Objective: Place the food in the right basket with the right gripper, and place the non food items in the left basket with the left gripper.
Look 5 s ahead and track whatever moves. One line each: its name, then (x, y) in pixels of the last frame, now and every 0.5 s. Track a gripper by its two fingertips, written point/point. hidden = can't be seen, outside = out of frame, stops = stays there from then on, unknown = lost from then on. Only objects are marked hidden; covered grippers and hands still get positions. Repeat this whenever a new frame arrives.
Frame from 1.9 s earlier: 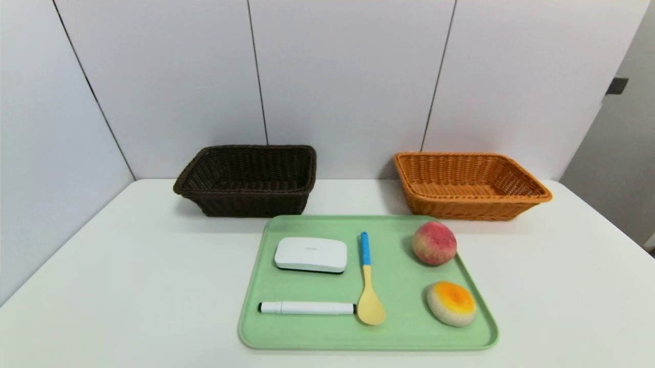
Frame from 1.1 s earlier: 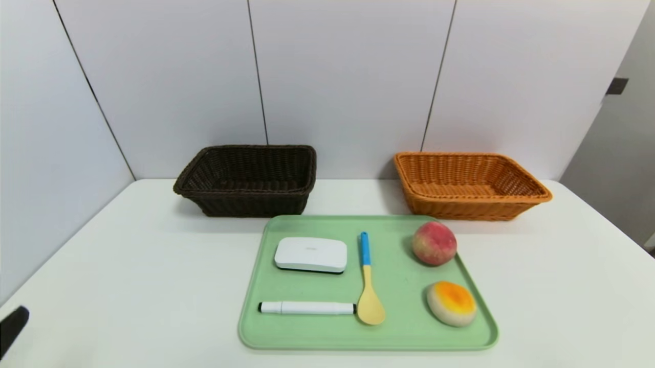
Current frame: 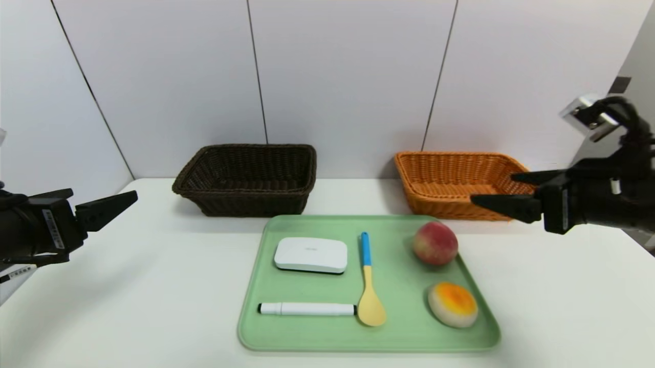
pink peach: (435, 243) (435, 243) (435, 243) (435, 243) (435, 243) (437, 247) (438, 235) (441, 174) (501, 127) (510, 144) (505, 166)
robot's left gripper: (75, 196)/(134, 195) (77, 199)/(137, 204) (80, 211)/(139, 217) (81, 216)/(141, 222) (81, 216)/(141, 222) (81, 216)/(140, 222) (79, 216)/(139, 221) (80, 218)/(140, 224) (77, 217)/(137, 223) (76, 223)/(136, 229) (77, 228)/(137, 234)
robot's right gripper: (474, 205)/(511, 184) (458, 232)/(492, 216) (435, 239)/(468, 222) (419, 248)/(450, 231) (414, 247)/(440, 232) (420, 247)/(439, 236) (421, 238)/(439, 227) (425, 166)/(445, 155) (488, 116)/(512, 109) (495, 141)/(517, 136) (488, 163)/(509, 158)

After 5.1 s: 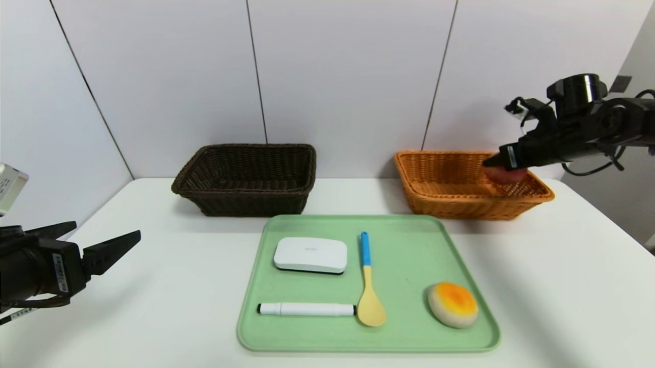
pink peach: (505, 169) (499, 175) (492, 181) stops
robot's left gripper: (77, 229)/(138, 234) (79, 230)/(139, 236) (79, 230)/(139, 235) (79, 232)/(138, 237) (80, 239)/(139, 244) (71, 245)/(132, 252) (63, 251)/(125, 259) (62, 256)/(125, 264) (62, 253)/(125, 261) (71, 210)/(131, 213) (82, 204)/(140, 206)
robot's right gripper: (488, 165)/(509, 160) (482, 172)/(503, 167) (479, 173)/(507, 166) (485, 158)/(520, 150) (503, 189)/(542, 175) (524, 324)/(546, 272) (488, 329)/(514, 280) (451, 330)/(478, 283) (437, 325)/(466, 284) (438, 326)/(467, 287) (433, 322)/(463, 285)

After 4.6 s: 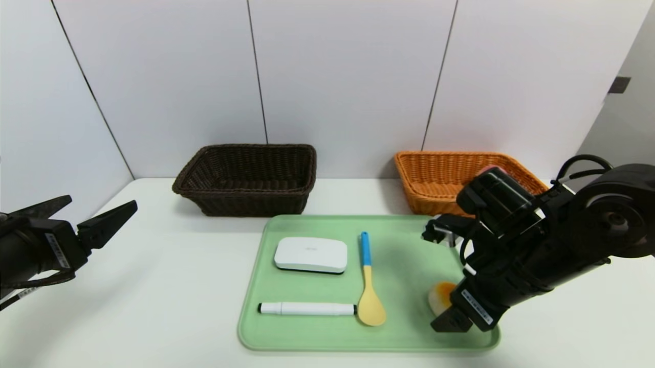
round bun with orange top: (451, 304) (451, 304) (451, 304) (453, 305) (451, 302) (441, 215) (453, 152) (449, 154) (441, 174) (441, 181) (442, 183)
robot's right gripper: (438, 326)/(467, 287) (434, 322)/(463, 285) (436, 327)/(464, 288) (436, 312)/(453, 287) (445, 297)/(446, 296) (439, 202)/(440, 202) (455, 138)/(456, 138) (447, 159)/(448, 159) (438, 178)/(439, 178) (430, 182)/(448, 174) (435, 162)/(464, 151)

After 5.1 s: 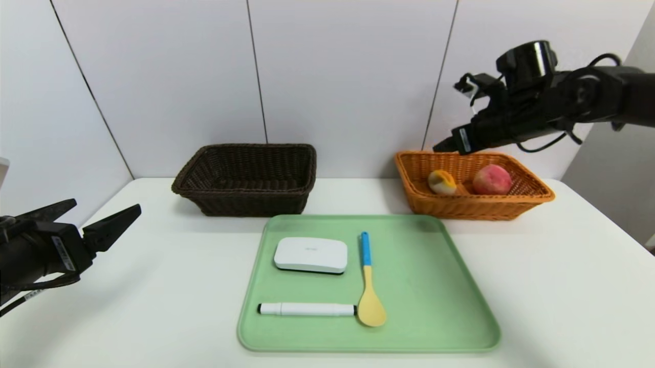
robot's left gripper: (78, 207)/(137, 209) (79, 209)/(138, 212) (80, 213)/(139, 216) (80, 215)/(139, 218) stops
robot's right gripper: (440, 147)/(472, 136) (413, 157)/(457, 146) (366, 206)/(424, 204) (364, 257)/(420, 249) (359, 278)/(413, 268) (353, 281)/(405, 271) (349, 275)/(400, 267) (355, 273)/(405, 266) (356, 277)/(406, 269) (353, 279)/(403, 272) (347, 276)/(398, 273)

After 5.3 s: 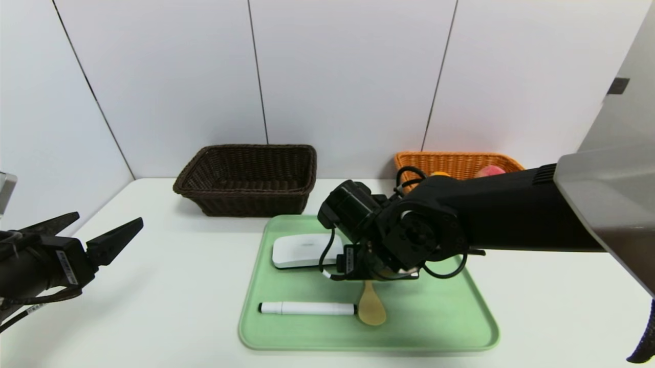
wooden spoon with blue handle: (368, 280) (368, 280) (368, 280) (372, 278) (380, 268) (382, 216) (340, 125) (310, 112) (300, 98) (293, 114) (294, 133)
robot's right gripper: (351, 277)/(402, 274) (351, 277)/(402, 274) (364, 277)/(388, 276) (370, 275)/(374, 274) (377, 259)/(380, 258) (378, 201)/(382, 200) (334, 115)/(338, 114) (305, 101)/(308, 101) (295, 89)/(298, 89) (287, 112)/(290, 111) (292, 131)/(295, 130)

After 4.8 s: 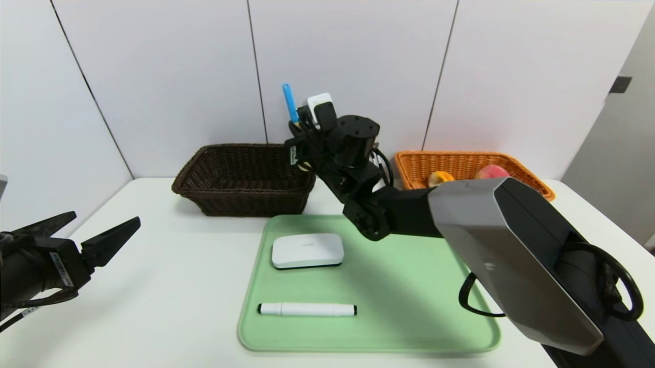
wooden spoon with blue handle: (297, 129) (289, 138) (286, 150) (279, 169) (271, 187) (271, 187) (271, 187) (271, 187) (271, 187) (271, 187) hidden
robot's left gripper: (78, 219)/(137, 221) (81, 220)/(139, 223) (82, 224)/(140, 228) (79, 223)/(138, 226) (77, 220)/(136, 223) (75, 208)/(134, 211) (76, 200)/(135, 202) (110, 194)/(165, 200) (169, 192)/(210, 229) (231, 215)/(236, 283) (284, 231)/(281, 298)
robot's right gripper: (293, 123)/(296, 122) (290, 133)/(293, 132) (284, 134)/(287, 132) (268, 137)/(293, 127) (278, 108)/(315, 97) (372, 72)/(416, 54) (511, 79)/(573, 58) (606, 154)/outside (619, 195)/outside (605, 229)/outside (599, 239)/outside

